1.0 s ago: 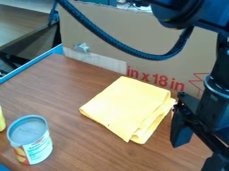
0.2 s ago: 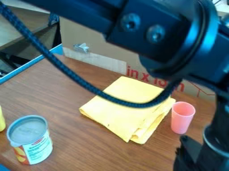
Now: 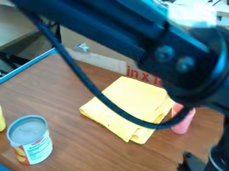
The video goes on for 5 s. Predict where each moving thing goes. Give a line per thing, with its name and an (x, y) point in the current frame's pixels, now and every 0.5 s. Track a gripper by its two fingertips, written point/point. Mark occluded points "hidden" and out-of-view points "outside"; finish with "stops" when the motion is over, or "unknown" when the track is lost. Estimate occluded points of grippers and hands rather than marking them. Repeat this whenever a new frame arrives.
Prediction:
small black and white object: hidden hidden hidden hidden (227, 162) (224, 149) (220, 137) (220, 140) (221, 146) stops
black robot gripper: outside outside outside outside (208, 169)/(228, 170) (207, 155)/(227, 163) (205, 143)/(224, 155) (203, 146)/(224, 159) (197, 149)/(226, 167) (183, 152)/(219, 169) (169, 154)/(213, 170)

